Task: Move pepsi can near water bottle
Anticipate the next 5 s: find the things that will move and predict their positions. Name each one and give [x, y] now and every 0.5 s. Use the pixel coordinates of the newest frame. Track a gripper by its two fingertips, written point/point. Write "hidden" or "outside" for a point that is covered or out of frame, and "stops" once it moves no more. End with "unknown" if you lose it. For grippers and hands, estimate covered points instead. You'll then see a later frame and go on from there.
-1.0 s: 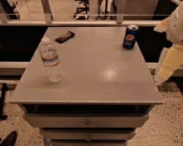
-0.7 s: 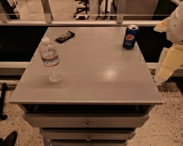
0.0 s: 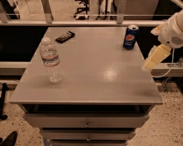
blue Pepsi can: [130, 37] [130, 37] [130, 37] [130, 37] [130, 37] [131, 36] [130, 36] [128, 35] [126, 34] [111, 41] [100, 44]
robot gripper: [144, 69]/[152, 32] [137, 61]/[150, 31] [134, 54]/[151, 30] [129, 50]/[147, 29] [124, 46]/[143, 28] [127, 39]/[137, 30] [127, 36]/[133, 30] [125, 36]/[132, 29] [124, 35]/[130, 28] [109, 43]/[116, 34] [99, 46]/[105, 36]

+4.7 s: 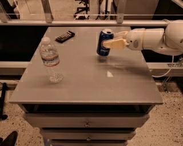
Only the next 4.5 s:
blue Pepsi can: [105, 42] [97, 44] [91, 51] [85, 55] [80, 58] [78, 60] stops
robot gripper: [104, 44]/[110, 35] [97, 46]/[103, 37] [91, 52]/[96, 43] [85, 58]/[90, 47] [80, 60]/[86, 49] [78, 63]/[83, 51] [77, 64]/[83, 48] [79, 68]/[87, 44] [90, 63]/[99, 35] [100, 56]/[109, 27]

